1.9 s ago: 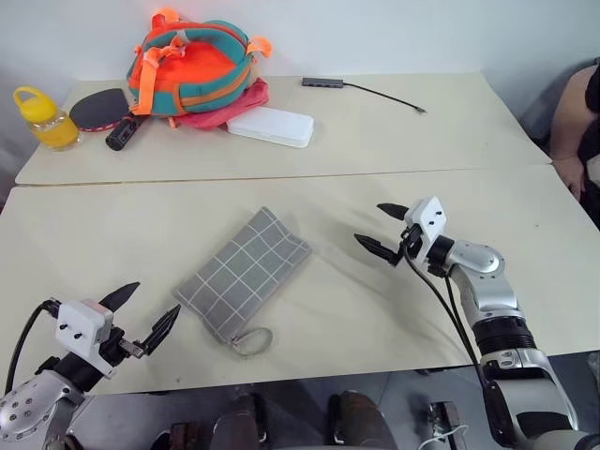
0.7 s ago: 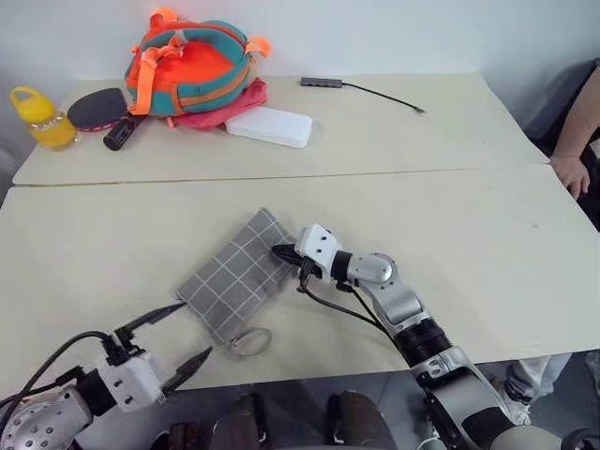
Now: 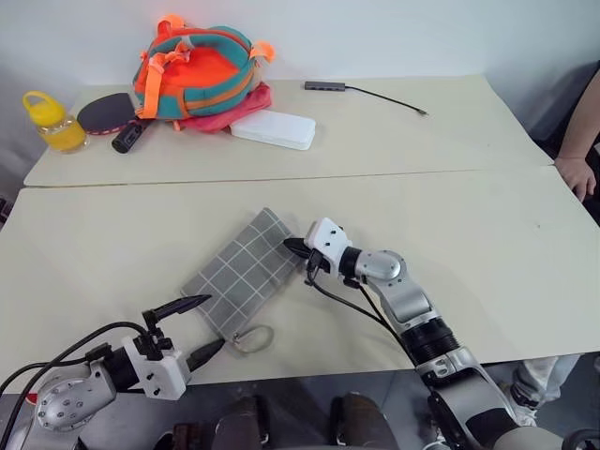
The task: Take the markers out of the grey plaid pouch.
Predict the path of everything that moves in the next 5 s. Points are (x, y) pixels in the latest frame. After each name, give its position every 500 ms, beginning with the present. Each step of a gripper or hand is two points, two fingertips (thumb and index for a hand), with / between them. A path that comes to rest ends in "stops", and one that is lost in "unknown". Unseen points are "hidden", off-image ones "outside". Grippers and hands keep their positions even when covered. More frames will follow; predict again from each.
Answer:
grey plaid pouch: (247, 274) (247, 266) (249, 262) (247, 249) (253, 255) (267, 253) (274, 243) stops
left gripper: (212, 296)/(225, 339) (224, 298)/(230, 331) (230, 320)/(230, 324) (224, 298)/(225, 303) (229, 303)/(230, 307) (227, 292)/(233, 307) (234, 280)/(243, 301) (233, 274)/(243, 294) (235, 269)/(245, 289) (238, 272)/(242, 283) (241, 274)/(242, 280)
right gripper: (283, 240)/(283, 244) (284, 239)/(284, 243) (285, 242)/(285, 246) (304, 212)/(296, 234) (286, 228)/(289, 254) (288, 233)/(294, 248) (294, 225)/(300, 233) (297, 223)/(301, 231) (296, 223)/(301, 231) (298, 225)/(302, 233) (306, 225)/(308, 237)
human hand: (594, 190)/(581, 202) (595, 190)/(581, 202) (597, 191)/(584, 202) (595, 189)/(581, 201) (586, 185)/(573, 196) stops

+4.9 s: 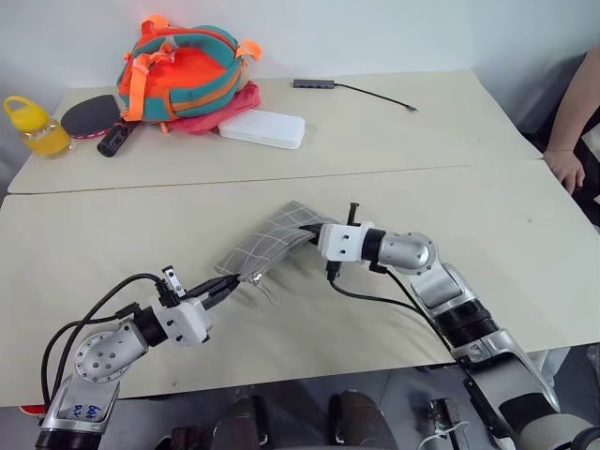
grey plaid pouch: (276, 242) (287, 241) (297, 235) (303, 233) (291, 245) (288, 251) (290, 244) (294, 241) (300, 241) (308, 241) (328, 240)
left gripper: (239, 275)/(240, 280) (249, 274)/(250, 278) (260, 267)/(261, 272) (267, 264)/(268, 269) (251, 274)/(252, 279) (235, 276)/(236, 281) (238, 266)/(240, 271) (244, 261)/(245, 266) (258, 258)/(259, 263) (269, 251)/(271, 256) (275, 250)/(278, 255)
right gripper: (299, 227)/(304, 235) (333, 219)/(326, 243) (311, 251)/(307, 265) (300, 274)/(299, 280) (335, 258)/(333, 265) (359, 246)/(358, 253) (358, 224)/(354, 240) (321, 247)/(320, 255) (308, 247)/(309, 253) (300, 241)/(306, 248) (294, 248)/(309, 253)
human hand: (582, 183)/(570, 194) (594, 189)/(581, 201) (597, 192)/(585, 203) stops

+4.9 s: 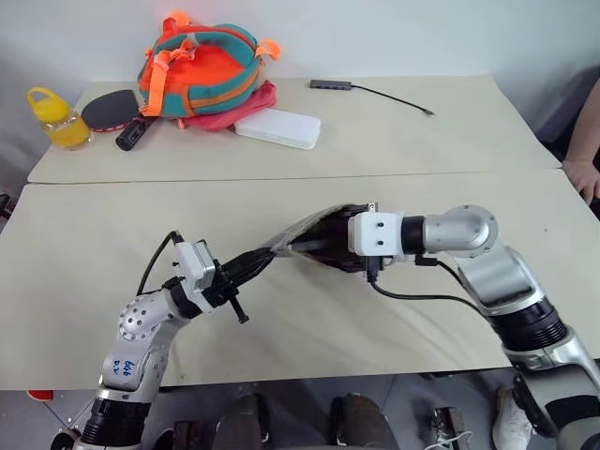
grey plaid pouch: (324, 238) (341, 249) (352, 253) (354, 249) (355, 245) (350, 240) (343, 239) (340, 238) (342, 238) (344, 237) (348, 241)
green highlighter: hidden hidden hidden hidden hidden hidden hidden (408, 168) (411, 190) (414, 213) hidden
left gripper: (273, 247)/(276, 253) (285, 260)/(289, 264) (294, 268)/(297, 271) (297, 269)/(300, 273) (297, 267)/(300, 271) (290, 262)/(294, 265) (281, 257)/(285, 261) (276, 254)/(280, 258) (280, 254)/(283, 258) (283, 254)/(286, 258) (290, 262)/(294, 266)
right gripper: (292, 246)/(307, 251) (304, 257)/(317, 262) (314, 261)/(323, 267) (317, 259)/(323, 265) (316, 258)/(322, 262) (333, 224)/(335, 229) (376, 152)/(372, 162) (400, 164)/(400, 170) (381, 167)/(381, 176) (362, 170)/(361, 181) (345, 231)/(347, 239)

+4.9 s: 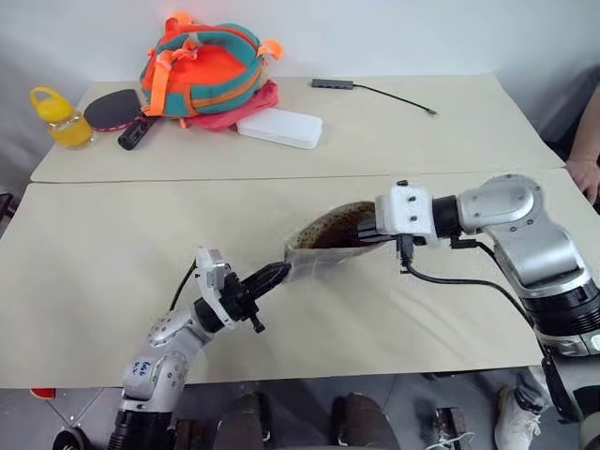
grey plaid pouch: (345, 239) (361, 246) (378, 254) (379, 266) (377, 274) (374, 272) (352, 256) (309, 232) (266, 207) (265, 216) (270, 219)
left gripper: (288, 262)/(292, 266) (300, 262)/(303, 266) (313, 261)/(315, 266) (315, 273)/(318, 278) (315, 278)/(318, 283) (312, 277)/(315, 281) (290, 265)/(293, 269) (251, 244)/(253, 249) (211, 223)/(214, 228) (214, 237)/(233, 260) (179, 254)/(213, 280)
right gripper: (344, 230)/(346, 237) (348, 238)/(351, 245) (351, 245)/(355, 253) (347, 262)/(351, 269) (341, 271)/(346, 278) (340, 266)/(344, 272) (349, 254)/(351, 260) (363, 249)/(365, 256) (377, 245)/(378, 251) (383, 237)/(379, 259) (397, 237)/(382, 266)
human hand: (598, 194)/(592, 204) (598, 194)/(590, 204) (598, 193)/(589, 204) (598, 194)/(590, 204) (598, 194)/(588, 204) (598, 194)/(588, 204) (598, 194)/(588, 204) (598, 193)/(587, 203) (598, 191)/(586, 202) (593, 188)/(579, 199) (596, 191)/(583, 203)

